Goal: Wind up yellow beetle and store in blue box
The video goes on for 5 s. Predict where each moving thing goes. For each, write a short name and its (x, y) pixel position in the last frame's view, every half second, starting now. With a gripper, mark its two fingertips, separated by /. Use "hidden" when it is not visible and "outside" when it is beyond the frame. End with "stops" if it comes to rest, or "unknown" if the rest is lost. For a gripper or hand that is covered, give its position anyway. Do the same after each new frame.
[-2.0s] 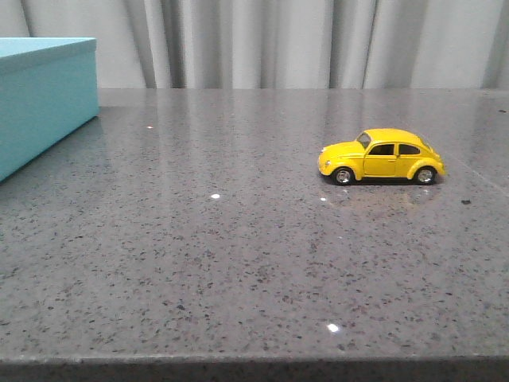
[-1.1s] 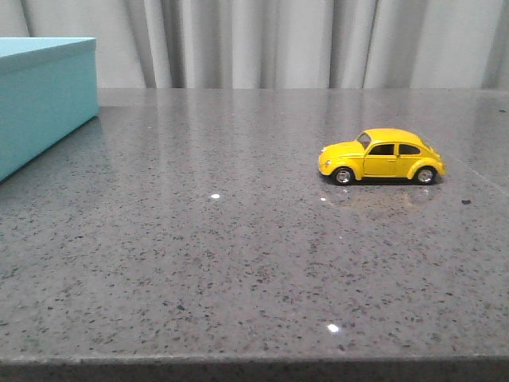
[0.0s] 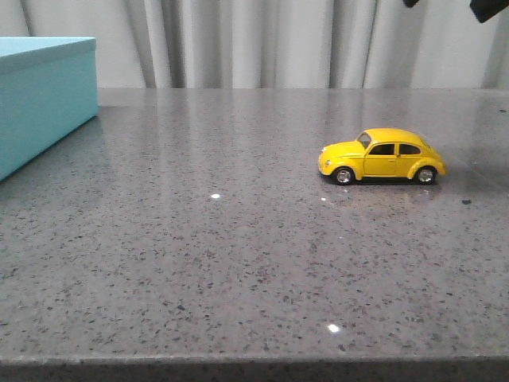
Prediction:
yellow toy beetle car: (381, 158) (381, 158) (381, 158) (381, 158) (381, 158) (371, 158) (377, 158) (395, 158) (416, 158) (439, 157) (473, 156)
robot's right gripper: outside/(446, 6) (355, 47)/(406, 61) (337, 96)/(390, 108) (341, 111)/(394, 121) (338, 117)/(391, 127) (336, 131)/(389, 140) (339, 133)/(392, 141) (352, 134)/(406, 139) (376, 136)/(430, 139) (402, 135)/(457, 136) (439, 134)/(495, 133)

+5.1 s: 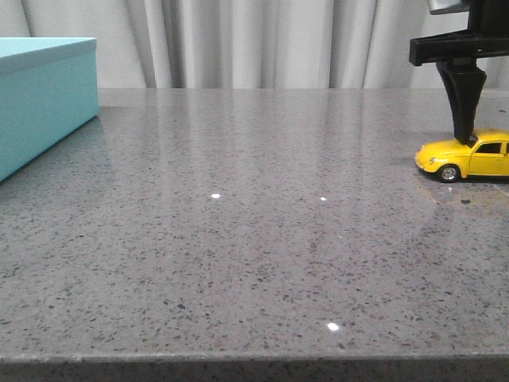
yellow toy beetle car: (480, 156) (353, 151) (188, 148) (96, 145) stops
robot's left gripper: outside outside outside outside outside outside outside outside outside (89, 8)/(100, 29) (110, 83)/(117, 102)
robot's right gripper: (440, 133)/(497, 132) (467, 65)/outside (472, 56)/outside (472, 56)/outside (472, 56)/outside (472, 56)/outside (469, 57)/outside stops

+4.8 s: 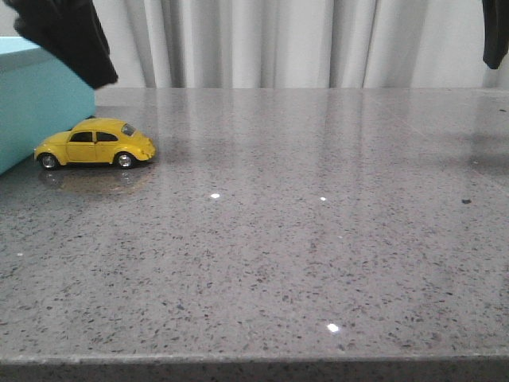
yellow toy beetle car: (95, 145) (95, 145) (95, 145) (101, 132) (107, 64) (50, 11) hidden hidden (2, 6) hidden hidden
robot's left gripper: (104, 54)/(111, 73) (117, 110)/(123, 129) (119, 126)/(124, 142) (122, 118)/(127, 131) (138, 22)/(147, 32) outside outside outside outside outside outside

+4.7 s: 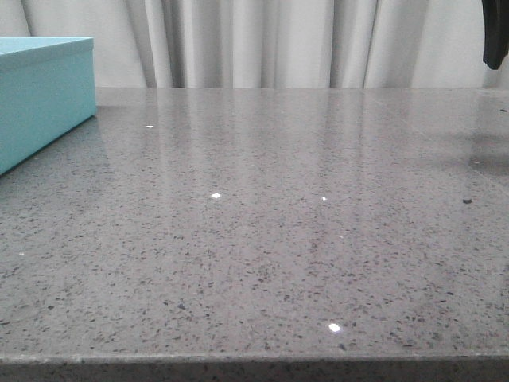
robot's right gripper: (467, 57)/outside (467, 57)/outside (467, 57)/outside (467, 57)/outside (467, 57)/outside (478, 14)/outside outside outside outside outside outside

